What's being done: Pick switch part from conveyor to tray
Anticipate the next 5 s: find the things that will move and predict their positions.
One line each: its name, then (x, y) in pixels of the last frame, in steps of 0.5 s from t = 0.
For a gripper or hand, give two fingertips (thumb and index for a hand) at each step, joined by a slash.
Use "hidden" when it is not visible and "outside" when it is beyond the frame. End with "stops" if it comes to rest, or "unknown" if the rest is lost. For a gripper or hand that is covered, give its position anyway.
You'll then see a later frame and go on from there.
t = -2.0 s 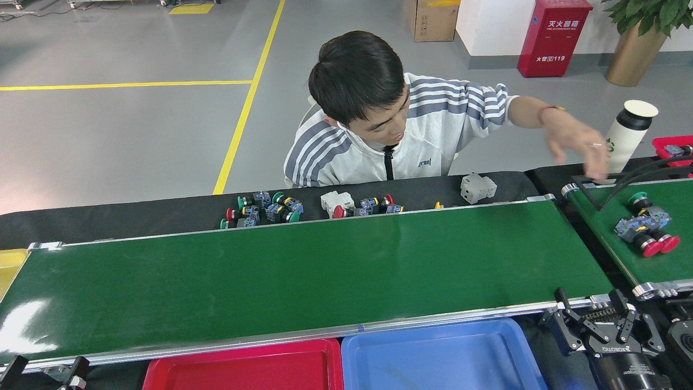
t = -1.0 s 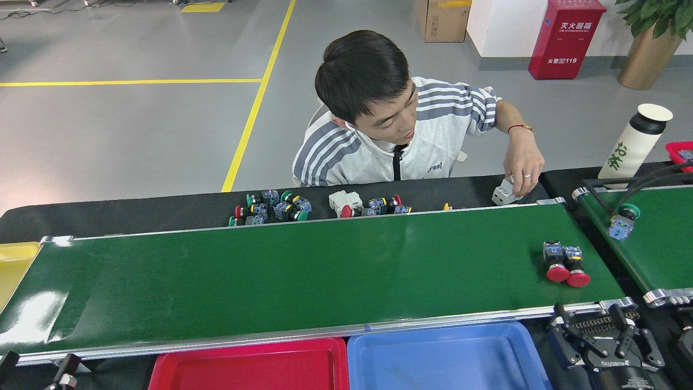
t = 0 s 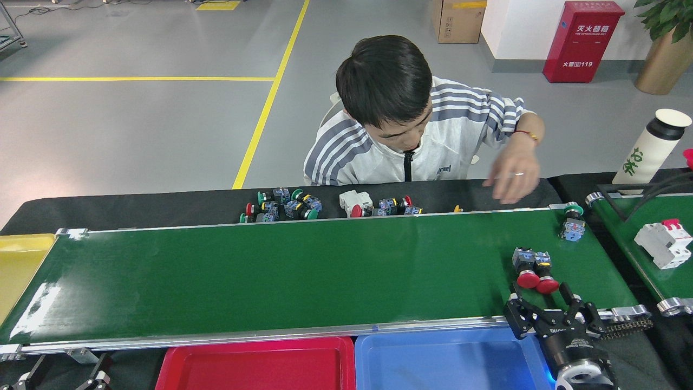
red push-button switch: (525, 266) (507, 268) (476, 261) (340, 323) (295, 354) (290, 356) (291, 356) (294, 355) (296, 354) (296, 354) (288, 356)
red push-button switch: (545, 272) (525, 272) (492, 262) (351, 311) hidden hidden hidden hidden hidden hidden hidden
green push-button switch: (573, 223) (557, 227) (538, 228) (516, 229) (497, 230) (470, 229) (452, 230) (435, 232) (416, 233) (396, 233) (364, 234)
white circuit breaker: (664, 243) (624, 257) (590, 268) (565, 270) (544, 271) (514, 270) (495, 272) (474, 269) (451, 257) (436, 247) (411, 270)
white circuit breaker: (356, 203) (360, 202) (361, 202) (361, 202) (361, 202) (355, 203) (356, 202) (361, 202) (363, 202) (363, 202) (411, 192)
red push-button switch: (410, 211) (415, 210) (420, 206) (677, 216) (614, 271) (584, 272) (564, 275) (545, 278) (523, 278) (501, 278) (466, 276)
yellow push-button switch: (459, 210) (463, 210) hidden hidden (597, 252) (678, 202) (647, 239) (598, 266) (573, 280) (551, 280) (516, 277)
red push-button switch: (395, 203) (399, 203) (395, 202) (395, 202) (395, 202) (390, 202) (391, 202) (459, 203) (585, 227) (596, 263) (560, 258)
red push-button switch: (368, 212) (373, 212) (374, 212) (374, 212) (374, 212) (367, 212) (368, 212) (373, 212) (375, 212) (374, 211) (428, 198)
person's hand: (485, 184)/(497, 198) (455, 206)/(465, 211) (416, 202)/(428, 212) (671, 206)/(683, 214) (591, 263)/(633, 287) (666, 198)/(691, 204) (582, 195)/(627, 199) (453, 196)/(466, 208) (570, 206)/(597, 211) (488, 216)/(519, 222) (398, 191)/(411, 203)
robot's left gripper: (53, 360)/(107, 359) (73, 351)/(125, 352) (80, 347)/(131, 349) (78, 350)/(130, 352) (74, 358)/(127, 357) (60, 353)/(114, 351) (57, 352)/(112, 350) (53, 344)/(108, 342) (54, 338)/(109, 337) (55, 341)/(110, 339) (158, 317)/(202, 329)
robot's right gripper: (563, 286)/(516, 285) (545, 271)/(501, 271) (486, 256)/(485, 256) (369, 288)/(346, 324) (353, 290)/(325, 332) (538, 346)/(489, 346) (523, 292)/(475, 292) (495, 285)/(450, 289) (482, 258)/(439, 263) (447, 244)/(425, 248) (409, 246)/(401, 249)

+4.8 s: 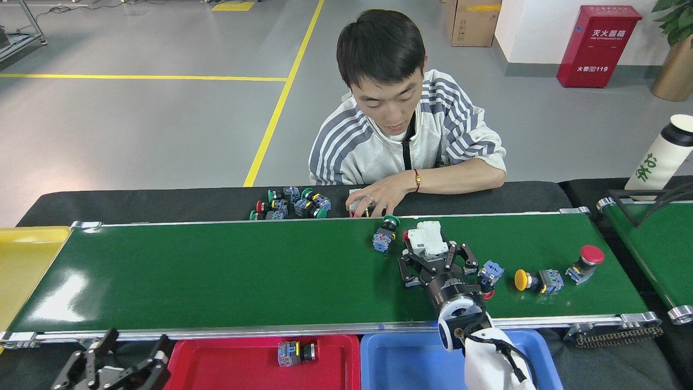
red push-button switch: (298, 353) (274, 361) (264, 365) (255, 368) (256, 367) (266, 363) (274, 361) stops
green push-button switch: (386, 234) (334, 235) (299, 240) (269, 244) (252, 246) (213, 313) (205, 376) (216, 387) (221, 386) (221, 386) hidden
white circuit breaker: (428, 242) (387, 312) (404, 353) (417, 386) hidden hidden (466, 388) hidden hidden hidden hidden
white circuit breaker: (363, 202) (479, 180) (484, 209) (484, 232) (464, 235) (460, 242) (450, 248) (433, 252) (415, 254) (393, 256) (371, 259)
red push-button switch: (488, 278) (434, 273) (398, 274) (364, 276) (341, 280) (331, 281) (322, 276) (291, 331) (301, 370) (308, 375) (309, 375)
yellow push-button switch: (539, 282) (483, 270) (448, 269) (415, 269) (394, 272) (384, 276) (372, 279) (353, 281) (332, 284) (308, 287) (284, 290)
red push-button switch: (585, 264) (526, 250) (489, 248) (455, 246) (435, 249) (427, 256) (415, 263) (396, 265) (376, 268) (353, 271) (329, 273)
red push-button switch: (372, 210) (505, 182) (523, 223) (532, 256) (512, 259) (507, 268) (497, 277) (479, 281) (459, 285) (435, 288) (412, 290)
green push-button switch: (311, 209) (279, 215) (264, 218) (253, 218) (256, 208) (442, 223) (560, 247) (541, 256) (523, 259) (502, 262) (480, 264)
green push-button switch: (316, 198) (285, 203) (269, 206) (255, 208) (247, 205) (426, 212) (579, 211) (583, 235) (557, 252) (534, 255) (512, 256)
green push-button switch: (285, 194) (251, 200) (235, 205) (221, 208) (221, 209) (415, 210) (571, 204) (593, 223) (591, 234) (579, 247) (557, 260)
green push-button switch: (267, 216) (235, 224) (219, 229) (206, 233) (206, 233) (218, 229) (228, 225) stops
red push-button switch: (272, 206) (239, 213) (223, 218) (210, 222) (209, 223) (221, 219) (233, 215) stops
person's hand: (350, 204)/(356, 216) (464, 173)/(485, 185) (348, 181)/(360, 198) (248, 188)/(254, 209) (222, 194)/(231, 215) (405, 210)/(420, 227) (567, 216)/(591, 226) (582, 238)/(612, 239) (572, 241)/(593, 249) (562, 243)/(592, 255) (508, 206)/(531, 214)
robot's left gripper: (115, 333)/(163, 339) (177, 292)/(222, 306) (235, 265)/(275, 277) (254, 247)/(291, 255) (257, 244)/(261, 245) (220, 312)/(225, 315) (177, 370)/outside (87, 377)/(139, 385) (40, 386)/(99, 376) (89, 364)/(142, 361) (228, 303)/(269, 317)
robot's right gripper: (428, 237)/(422, 238) (386, 298)/(371, 313) (455, 316)/(419, 341) (420, 293)/(375, 308) (377, 275)/(336, 295) (350, 278)/(320, 295) (333, 279)/(333, 279) (308, 316)/(272, 356) (294, 342)/outside (462, 325)/(413, 333) (500, 311)/(450, 308)

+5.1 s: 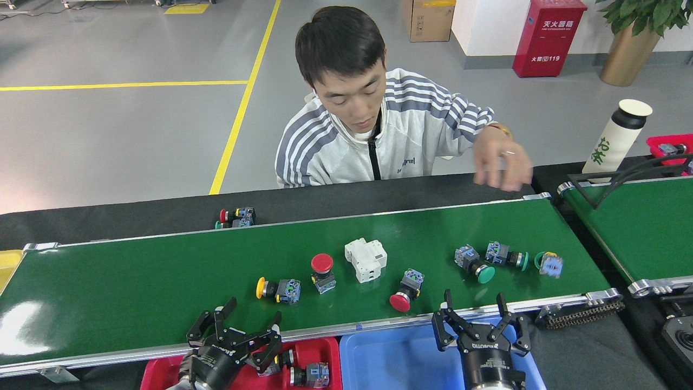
red push-button switch: (275, 361) (275, 361) (277, 360) (283, 357) stops
green push-button switch: hidden hidden (222, 386) (227, 384) (231, 382) (232, 380) (232, 380) (231, 379) (230, 379) (234, 378) (236, 379)
white circuit breaker: (366, 259) (343, 261) (324, 263) (309, 265) (291, 266) (270, 267) (248, 269) (225, 270) (202, 272) (185, 270) (162, 272)
yellow push-button switch: (278, 290) (263, 286) (247, 288) (215, 347) (195, 382) hidden hidden hidden hidden hidden hidden
red push-button switch: (323, 273) (297, 275) (279, 276) (262, 277) (242, 278) (218, 279) (194, 281) (171, 282) (155, 283) (119, 320) (184, 362)
red push-button switch: (406, 290) (382, 291) (362, 294) (345, 296) (325, 299) (301, 301) (277, 303) (253, 304) (228, 306) (208, 305) (183, 307)
green push-button switch: (474, 264) (451, 265) (429, 270) (341, 322) (288, 353) hidden hidden hidden hidden hidden hidden
green push-button switch: (507, 256) (484, 257) (466, 260) (452, 264) (435, 268) (414, 271) (392, 272) (369, 273) (346, 273) (327, 274) (305, 276)
green push-button switch: (549, 263) (523, 285) (504, 288) (489, 295) (470, 300) (447, 303) (424, 304) (401, 302) (378, 300) (298, 360) (259, 379)
green push-button switch: (233, 224) (233, 224) (266, 204) (431, 241) (523, 264) (502, 265) (479, 267) (454, 267) (430, 268) (411, 270) (388, 272)
red push-button switch: (237, 215) (237, 214) (273, 198) (449, 210) (559, 236) (554, 264) (532, 266) (509, 266) (485, 267) (466, 270) (444, 272)
person's hand: (480, 182)/(494, 186) (225, 192)/(230, 211) (255, 194)/(261, 213) (436, 203)/(449, 228) (534, 203)/(555, 223) (467, 186)/(482, 193) (388, 172)/(387, 181) stops
robot's left gripper: (239, 302)/(280, 316) (250, 278)/(286, 289) (241, 280)/(247, 282) (188, 369)/(193, 373) (187, 370)/outside (89, 380)/(141, 380) (99, 339)/(150, 337) (149, 287)/(192, 287) (165, 281)/(167, 281) (121, 303)/(123, 303) (209, 357)/(213, 361)
robot's right gripper: (499, 295)/(451, 292) (473, 277)/(428, 276) (437, 262)/(430, 263) (371, 272)/(365, 275) (294, 340)/(256, 386) (418, 328)/(370, 340) (442, 326)/(392, 326) (421, 297)/(386, 298) (382, 286)/(381, 286) (318, 321)/(276, 358) (358, 304)/(312, 333)

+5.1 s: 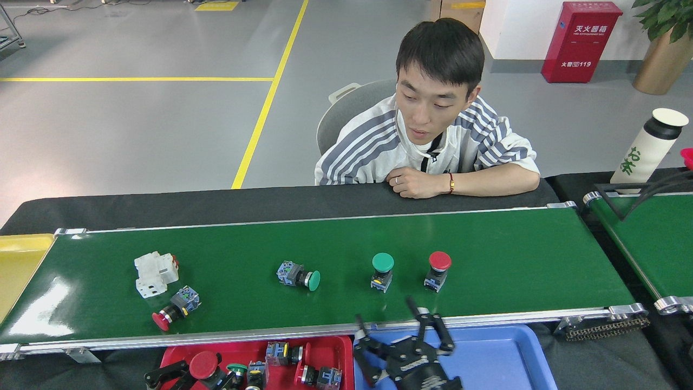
white circuit breaker: (156, 273) (134, 275) (117, 273) (103, 270) (76, 273) (53, 275) (23, 278) (9, 290) (5, 294) (1, 299) hidden
red push-button switch: (210, 372) (203, 373) (207, 369) (211, 364) (208, 365) (207, 365) (206, 365) (203, 365) (197, 366) (190, 369) (185, 372)
red push-button switch: (177, 308) (152, 310) (133, 308) (117, 303) (114, 300) (135, 301) (222, 363) (225, 370) (220, 377) (213, 379) (209, 380)
green push-button switch: (299, 276) (276, 277) (257, 277) (241, 276) (214, 278) (189, 280) (164, 281) (143, 283) (113, 286) (83, 285) (67, 277)
green push-button switch: (381, 272) (359, 274) (340, 275) (322, 274) (294, 276) (270, 277) (244, 278) (222, 281) (192, 285) (159, 290) (129, 296)
red push-button switch: (437, 272) (414, 273) (395, 275) (377, 275) (359, 276) (302, 341) (279, 369) (280, 370) (279, 371) (273, 373) (269, 374)
robot's left gripper: (220, 359)/(236, 377) (138, 345)/(181, 366) (67, 363)/(120, 364) (84, 305)/(132, 305) (125, 296)/(127, 296) (144, 299)/(146, 299) (220, 352)/(240, 375) (153, 336)/(194, 363) (70, 353)/(122, 349) (50, 300)/(100, 290) (69, 274)/(73, 273)
robot's right gripper: (408, 300)/(361, 317) (482, 318)/(433, 321) (442, 293)/(397, 305) (388, 261)/(364, 270) (357, 270)/(356, 271) (326, 314)/(284, 349) (367, 301)/(321, 330) (563, 315)/(508, 312) (616, 309)/(563, 305) (606, 313)/(555, 312) (592, 311)/(543, 315)

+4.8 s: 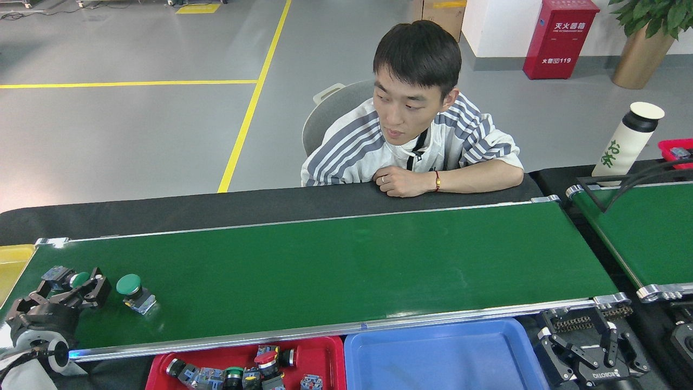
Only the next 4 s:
red push-button switch: (276, 356) (275, 356) (280, 355) (285, 353) (290, 352) stops
green push-button switch: (233, 381) (232, 381) (237, 380) (242, 378) (247, 376) stops
red push-button switch: (185, 372) (184, 372) (190, 368) (196, 367) (201, 364) stops
red push-button switch: (209, 380) (208, 380) (214, 379) (219, 377) (225, 375) stops
green push-button switch: (67, 280) (68, 273) (76, 282) (144, 343) (213, 373) (226, 374) stops
green push-button switch: (252, 382) (251, 382) (256, 381) (260, 379) (266, 378) stops
green push-button switch: (136, 295) (113, 299) (115, 308) (101, 309) (84, 306) (61, 307) (39, 308) (16, 311) (2, 312)
red push-button switch: (270, 374) (269, 374) (274, 372) (278, 372) (284, 370) stops
person's hand: (376, 173)/(376, 181) (374, 173)/(374, 181) (381, 173)/(381, 181) (388, 173)/(387, 182) (395, 174)/(395, 183) (396, 174)/(396, 183) stops
robot's left gripper: (54, 283)/(97, 273) (72, 273)/(73, 273) (76, 277)/(78, 277) (157, 331)/(159, 333) (199, 362)/outside (140, 351)/(182, 375) (55, 367)/(109, 370) (40, 371)/(94, 366) (45, 365)/(98, 361)
robot's right gripper: (595, 311)/(545, 314) (590, 312)/(541, 317) (591, 318)/(543, 322) (596, 326)/(547, 330) (602, 335)/(552, 338) stops

